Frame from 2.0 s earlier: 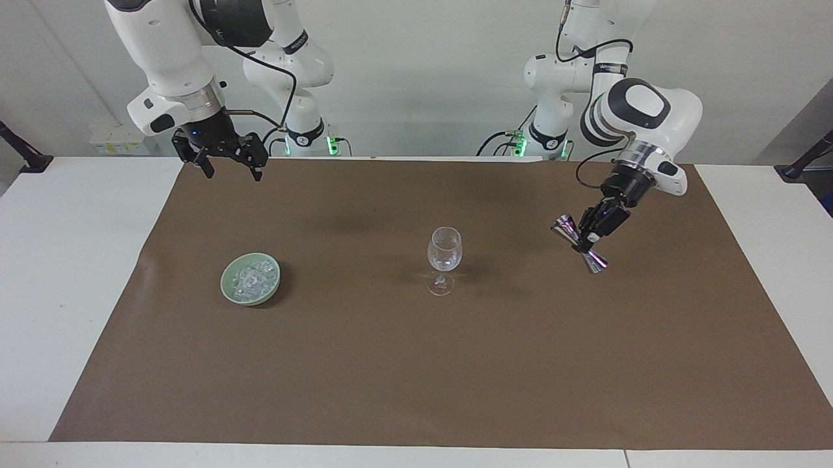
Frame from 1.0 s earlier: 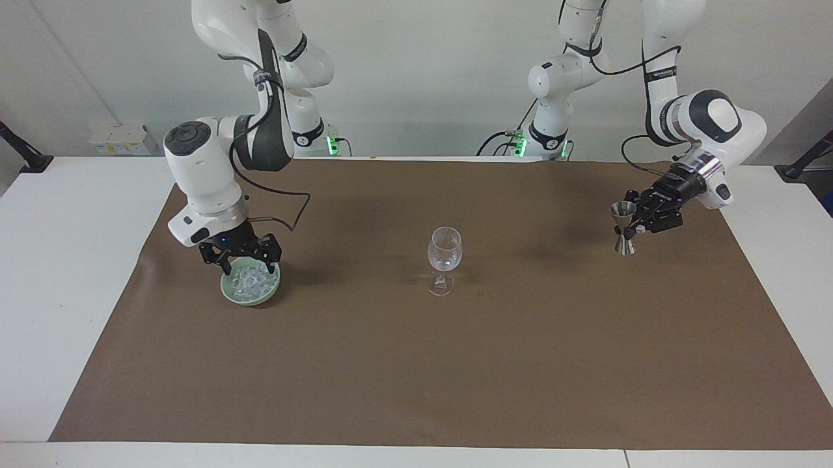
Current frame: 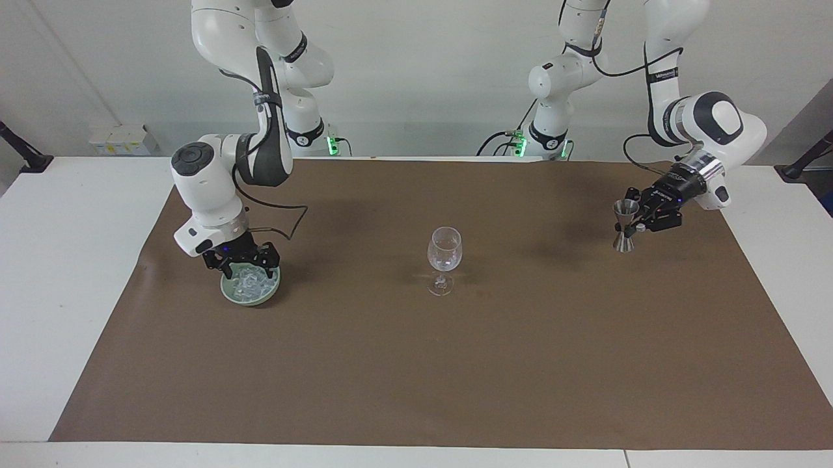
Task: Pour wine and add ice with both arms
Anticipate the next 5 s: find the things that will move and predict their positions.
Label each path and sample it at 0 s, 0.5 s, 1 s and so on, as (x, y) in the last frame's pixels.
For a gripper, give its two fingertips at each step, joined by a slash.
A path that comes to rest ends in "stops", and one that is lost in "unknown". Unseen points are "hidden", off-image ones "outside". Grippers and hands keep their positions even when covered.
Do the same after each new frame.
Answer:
metal jigger: (625, 226) (629, 244) (628, 255) (625, 259) stops
clear ice cube: (247, 281) (247, 281) (247, 281) (247, 281) (247, 281) (246, 279) (240, 271) (241, 262) (276, 235) (351, 219) (385, 224)
robot's left gripper: (630, 245)/(623, 239) (626, 258)/(620, 251) (628, 264)/(622, 257) (625, 267)/(620, 260) (622, 270)/(617, 263) (623, 270)/(618, 264) (623, 271)/(618, 264) (623, 273)/(617, 264) (637, 281)/(616, 254) (641, 279)/(620, 250) (649, 275)/(629, 246)
robot's right gripper: (231, 276)/(263, 276) (236, 278)/(261, 278) (238, 280)/(259, 280) (239, 283)/(257, 283) (243, 284)/(253, 284) (243, 282)/(253, 282) (235, 267)/(245, 267) (263, 239)/(274, 240) (310, 221)/(321, 223) (365, 221)/(376, 222) (413, 234)/(424, 235)

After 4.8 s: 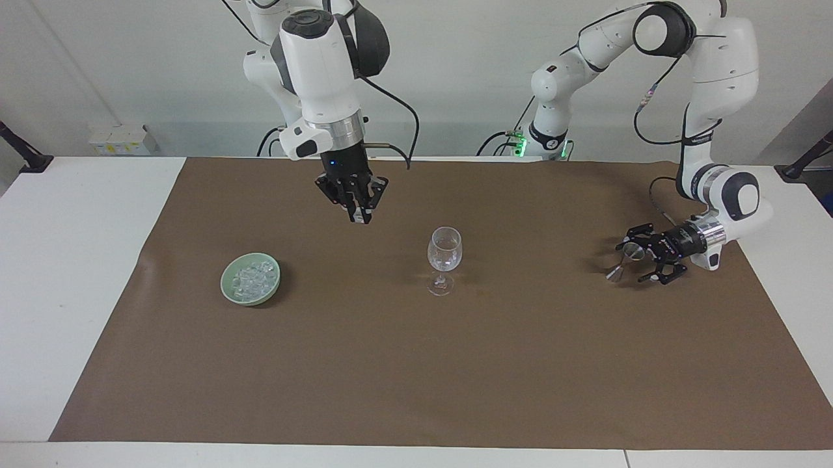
clear ice cube: (359, 220) (431, 231) (441, 234) (446, 247) (445, 260) stops
robot's left gripper: (647, 277)/(627, 248) (659, 274)/(640, 244) (675, 272)/(656, 243) (691, 264)/(674, 235) (701, 246)/(687, 219) (692, 232)/(687, 206) (670, 200)/(685, 183) (649, 184)/(682, 175) (654, 191)/(695, 187) (653, 192)/(694, 189) (643, 191)/(685, 189)
robot's right gripper: (402, 230)/(413, 232) (432, 231)/(443, 232) (441, 237)/(451, 238) (436, 235)/(460, 236) (423, 234)/(462, 236) (371, 227)/(411, 234) (298, 216)/(339, 228) (246, 204)/(288, 215) (219, 184)/(263, 193) (188, 162)/(232, 169) (177, 149)/(222, 154)

